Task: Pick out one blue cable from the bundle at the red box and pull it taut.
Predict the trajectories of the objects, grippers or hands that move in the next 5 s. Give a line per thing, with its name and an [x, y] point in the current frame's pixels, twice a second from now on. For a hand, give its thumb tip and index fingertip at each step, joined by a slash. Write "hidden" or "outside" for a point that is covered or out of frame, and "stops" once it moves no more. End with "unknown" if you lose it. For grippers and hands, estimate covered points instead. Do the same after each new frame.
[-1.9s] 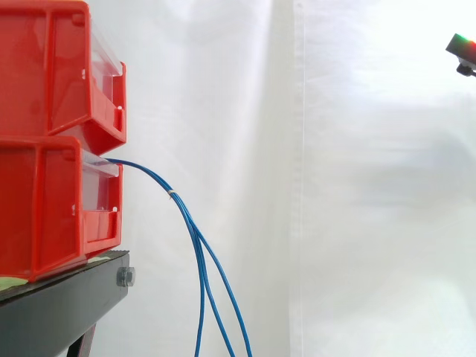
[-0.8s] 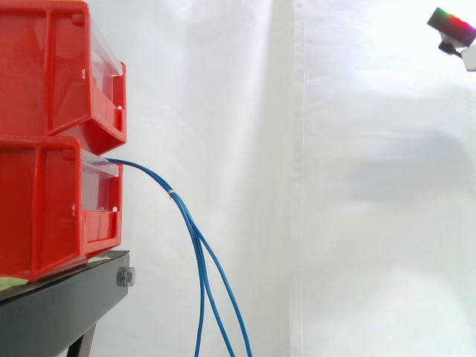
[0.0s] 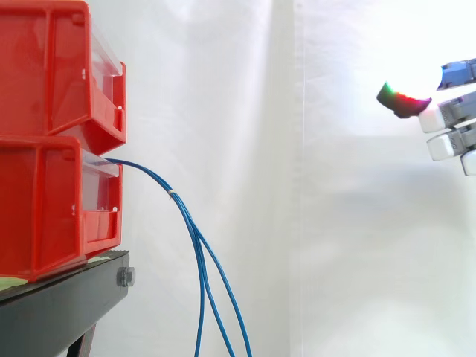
five-fingered robot hand: [475, 0]/[400, 73] [470, 52]/[372, 131] [438, 85]/[339, 159] [395, 132]/[304, 199] [355, 171]/[274, 232] [300, 217]/[219, 275] [276, 239]/[190, 298] [257, 236]/[167, 301] [236, 219]/[143, 286] [234, 209]/[140, 275] [235, 200]/[142, 264]

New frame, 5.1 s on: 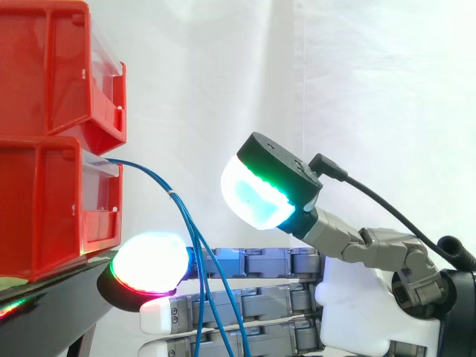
blue cable bundle: [196, 235] [195, 235] [195, 235] [195, 235] [198, 234] [202, 233] [209, 231] [230, 226] stops
five-fingered robot hand: [236, 199]/[142, 261] [238, 195]/[142, 259] [239, 192]/[142, 255] [237, 192]/[141, 250] [231, 191]/[146, 238] [226, 190]/[151, 225] [221, 189]/[160, 214] [220, 190]/[184, 208] [222, 183]/[186, 209] [220, 189]/[190, 211] [223, 184]/[192, 216]

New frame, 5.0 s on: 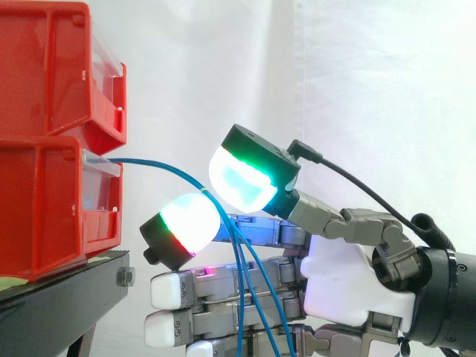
blue cable bundle: [233, 228] [230, 231] [228, 232] [209, 236] stops
five-fingered robot hand: [223, 184]/[192, 216] [218, 205]/[193, 224] [223, 200]/[195, 229] [222, 212]/[197, 238] [227, 189]/[173, 242] [223, 180]/[161, 239] [218, 185]/[157, 240] [214, 194]/[163, 239] [210, 195]/[168, 233] [204, 213]/[170, 234] [203, 219]/[167, 237]

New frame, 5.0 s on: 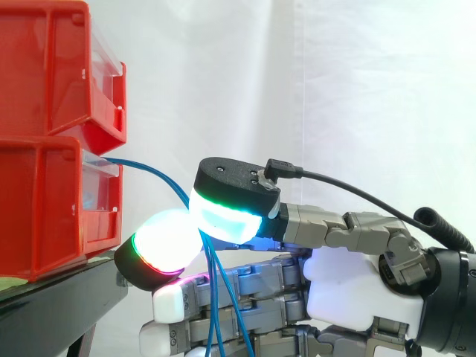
blue cable bundle: [207, 238] [212, 237] [218, 236] [222, 235] [234, 236] [243, 239] [260, 236] [283, 223] [292, 219] [292, 219] [291, 214]
five-fingered robot hand: [203, 219]/[167, 237] [208, 215]/[172, 233] [213, 209]/[177, 226] [215, 209]/[182, 228] [217, 205]/[187, 226] [221, 208]/[194, 231] [235, 208]/[214, 235] [250, 191]/[232, 221] [257, 188]/[236, 215] [262, 200]/[235, 218] [261, 176]/[238, 219]

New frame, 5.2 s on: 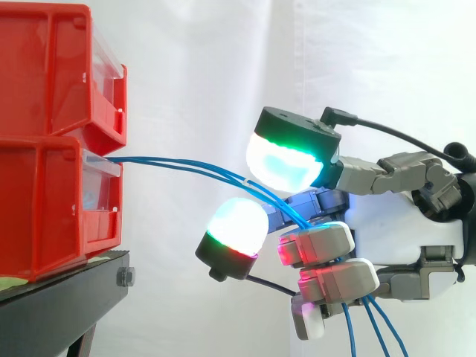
blue cable bundle: [291, 213] [290, 216] [282, 214] [283, 217] [286, 205] [285, 202] [288, 200] [290, 197] [294, 194] [296, 193] [292, 196]
five-fingered robot hand: [261, 166]/[239, 219] [259, 190]/[244, 220] [256, 175]/[242, 226] [255, 192]/[241, 224] [259, 177]/[238, 208] [262, 165]/[238, 206] [259, 171]/[243, 198] [264, 172]/[245, 192] [266, 160]/[244, 188] [257, 151]/[244, 190] [257, 156]/[245, 194]

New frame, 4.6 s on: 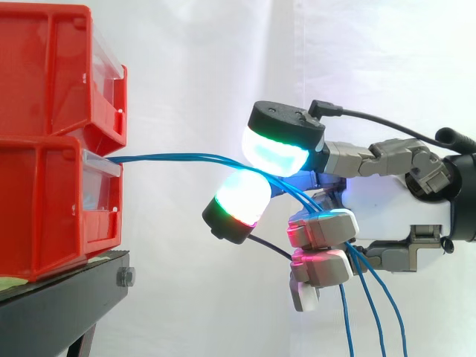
blue cable bundle: [295, 193] [292, 196] [289, 198] [288, 200] [288, 203] [289, 200] [288, 197] [287, 197] [288, 195] [290, 192] [290, 191]
five-fingered robot hand: [256, 155]/[245, 190] [257, 157]/[245, 196] [256, 162]/[245, 199] [255, 167]/[246, 202] [256, 168]/[248, 205] [255, 172]/[248, 202] [254, 169]/[246, 199] [257, 171]/[245, 195] [261, 159]/[244, 193] [259, 152]/[244, 193] [255, 158]/[246, 193]

